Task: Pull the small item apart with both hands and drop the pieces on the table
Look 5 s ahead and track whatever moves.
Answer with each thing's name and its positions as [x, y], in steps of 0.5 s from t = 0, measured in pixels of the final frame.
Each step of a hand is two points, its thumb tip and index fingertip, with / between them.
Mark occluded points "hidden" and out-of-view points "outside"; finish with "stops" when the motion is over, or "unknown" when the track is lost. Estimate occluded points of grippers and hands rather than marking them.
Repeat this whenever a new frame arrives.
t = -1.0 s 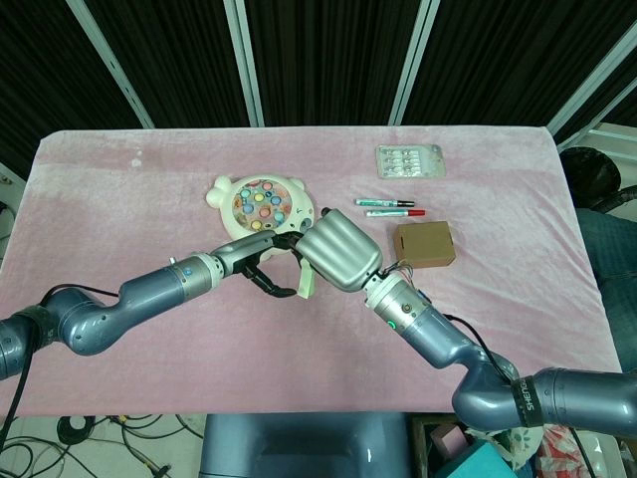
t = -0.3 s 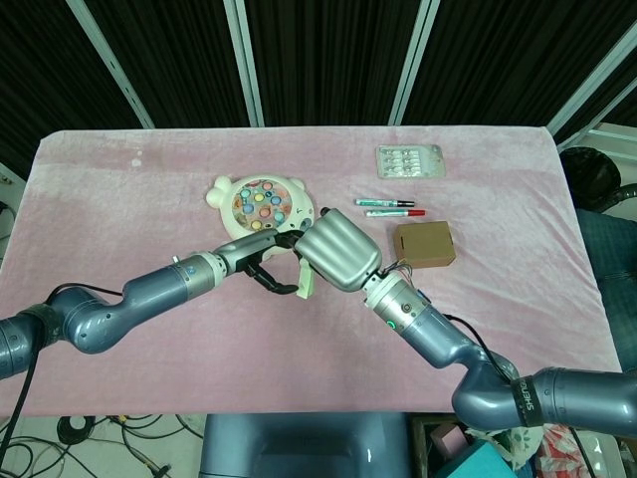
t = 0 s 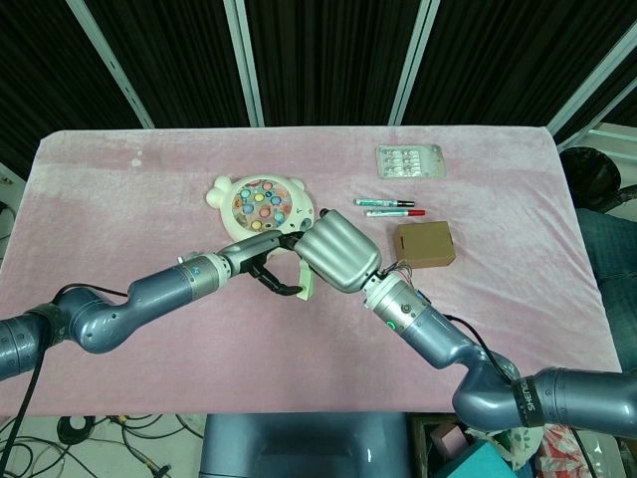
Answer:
long pale green strip: [307, 280] [308, 280] [310, 275] [308, 276] [269, 282] [239, 284] [233, 294] [236, 313] stops
short pale green cap: hidden hidden hidden hidden [357, 242] [371, 275] [371, 304] [373, 313] stops
left robot hand: [302, 289]/[311, 243] [307, 286]/[315, 250] [309, 281]/[313, 262] [301, 286]/[304, 268] [262, 287]/[267, 271] [234, 287]/[240, 277] [228, 297]/[233, 290] [234, 320]/[254, 274] [228, 306]/[249, 245] [170, 308]/[183, 240] [115, 337]/[116, 265]
right robot hand: [305, 266]/[298, 251] [306, 266]/[298, 251] [308, 264]/[299, 250] [320, 257]/[305, 242] [355, 243]/[344, 226] [376, 273]/[366, 257] [375, 302]/[368, 290] [381, 322]/[361, 286] [418, 317]/[399, 257] [502, 314]/[505, 246] [551, 342]/[570, 275]

